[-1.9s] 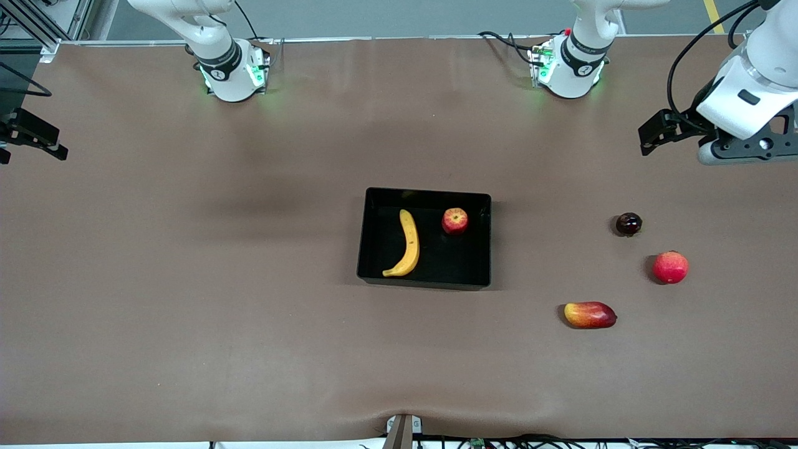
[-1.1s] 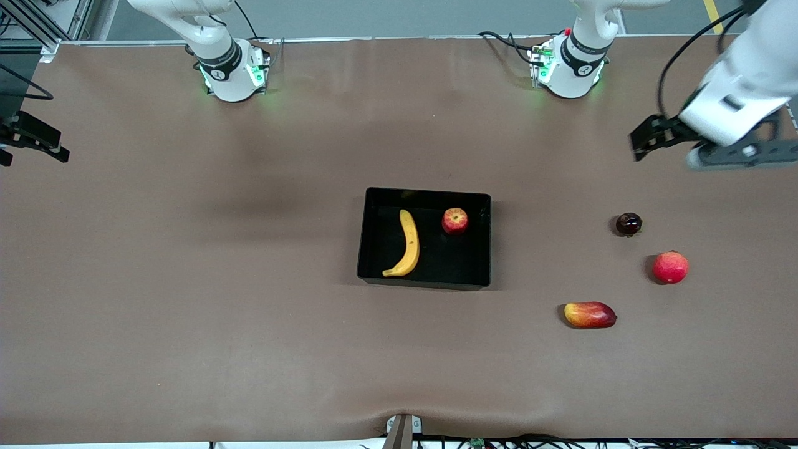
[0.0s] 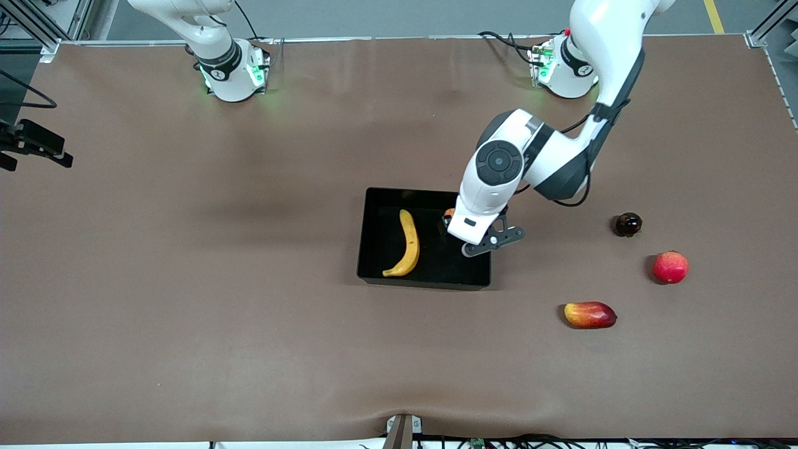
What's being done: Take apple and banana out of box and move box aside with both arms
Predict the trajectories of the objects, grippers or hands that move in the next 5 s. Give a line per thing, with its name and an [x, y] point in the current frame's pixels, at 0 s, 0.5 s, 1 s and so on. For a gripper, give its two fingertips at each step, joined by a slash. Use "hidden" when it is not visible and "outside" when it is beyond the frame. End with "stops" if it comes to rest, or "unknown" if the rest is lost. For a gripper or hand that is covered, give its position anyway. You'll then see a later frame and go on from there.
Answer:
red-yellow apple: [455, 221] hidden hidden hidden [562, 239] [574, 244] [587, 250] stops
robot's left gripper: [451, 231]/[485, 220] [436, 233]/[467, 223] [435, 231]/[464, 222] [442, 232]/[464, 225] [508, 249]/[535, 242] [575, 258]/[599, 251] [575, 261]/[601, 253] [567, 261]/[604, 252] [459, 234]/[495, 227] [400, 236]/[434, 232] [382, 241]/[415, 239]
robot's right gripper: [18, 166]/[69, 162] [19, 167]/[70, 164] [19, 167]/[70, 164] [19, 167]/[70, 164] [19, 167]/[70, 164] [20, 168]/[71, 165] [20, 168]/[71, 165] [23, 170]/[73, 167] [23, 171]/[74, 168] [19, 196]/[70, 194] [20, 220]/[65, 222]

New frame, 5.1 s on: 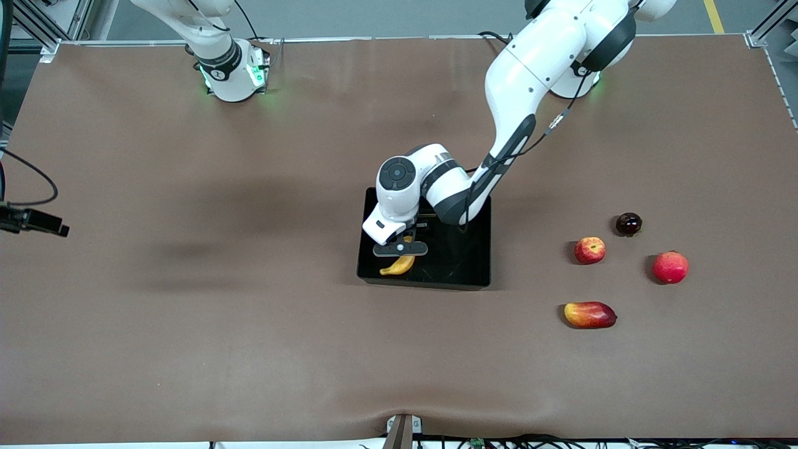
yellow banana: [403, 246] [394, 245] [442, 259] [499, 276] [564, 290] [630, 304] [647, 309] stops
black box: [425, 238] [425, 238] [425, 238] [425, 238] [425, 238] [425, 238] [424, 249] [394, 256] [323, 238] [229, 222] [179, 217]
robot's left gripper: [384, 241]/[415, 240] [392, 243]/[405, 244] [407, 246]/[420, 247] [483, 263]/[498, 262] [613, 285]/[628, 281] [638, 309]/[651, 305] [647, 309]/[658, 304] [642, 319]/[666, 310] [680, 305]/[721, 289] [692, 274]/[736, 256] [690, 253]/[734, 236]
robot's right gripper: [21, 230]/[65, 233] [47, 244]/[82, 249] [121, 245]/[154, 248] [215, 243]/[251, 243] [305, 244]/[339, 252] [346, 249]/[370, 255] [356, 254]/[358, 255] [328, 260]/[330, 261] [254, 247]/[256, 247] [151, 237]/[153, 237] [102, 237]/[104, 237]

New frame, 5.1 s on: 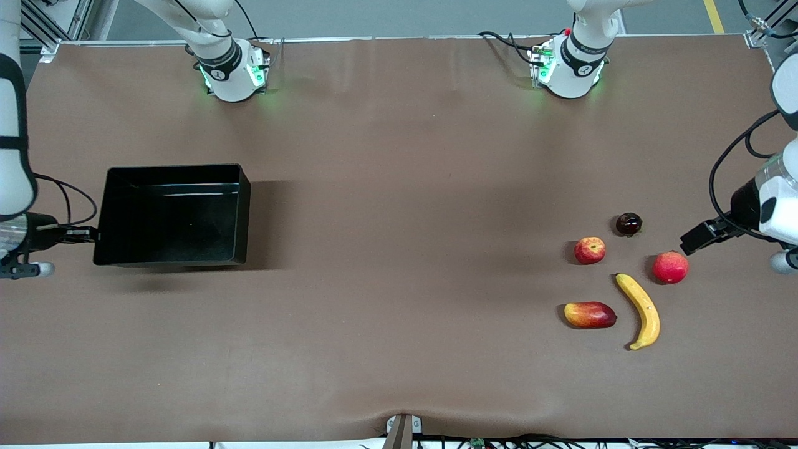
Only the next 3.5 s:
robot's left gripper: [687, 251]/[732, 234] [681, 232]/[730, 220] [671, 195]/[723, 189] [666, 161]/[720, 156] [654, 161]/[707, 157] [644, 161]/[697, 158] stops
robot's right gripper: [104, 238]/[106, 238] [122, 237]/[123, 237] [114, 234]/[130, 232] [57, 236]/[88, 230] [19, 238]/[57, 229] [3, 200]/[55, 189] [12, 177]/[63, 170] [18, 172]/[71, 161]

